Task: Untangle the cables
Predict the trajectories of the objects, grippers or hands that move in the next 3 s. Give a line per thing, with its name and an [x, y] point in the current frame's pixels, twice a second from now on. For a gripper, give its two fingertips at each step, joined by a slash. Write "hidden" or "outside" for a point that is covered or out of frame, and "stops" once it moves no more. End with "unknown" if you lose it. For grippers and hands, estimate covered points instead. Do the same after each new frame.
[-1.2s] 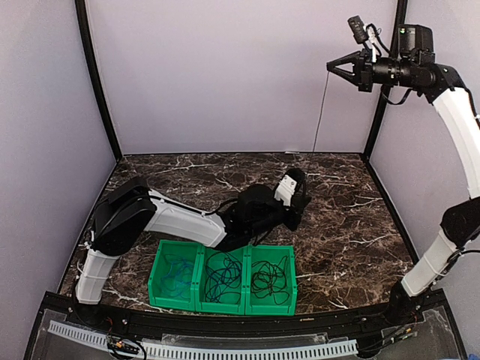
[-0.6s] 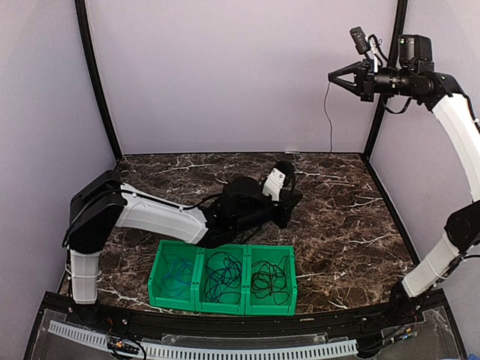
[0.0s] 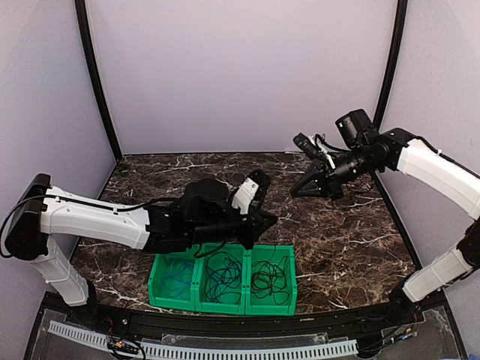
thin black cable: [279, 227] [274, 257] [273, 268] [272, 272] [271, 276] stops
robot's left gripper: [275, 219]/[276, 220] [258, 246]/[259, 246] [250, 242]/[251, 242] [263, 249]/[263, 250] [273, 260]/[274, 262] [265, 244]/[276, 261] [196, 161]/[227, 177]
robot's right gripper: [292, 195]/[292, 194] [279, 246]/[279, 245] [270, 253]/[270, 249] [288, 241]/[289, 232] [304, 214]/[307, 206] [313, 194]/[317, 186] [325, 141]/[346, 129]

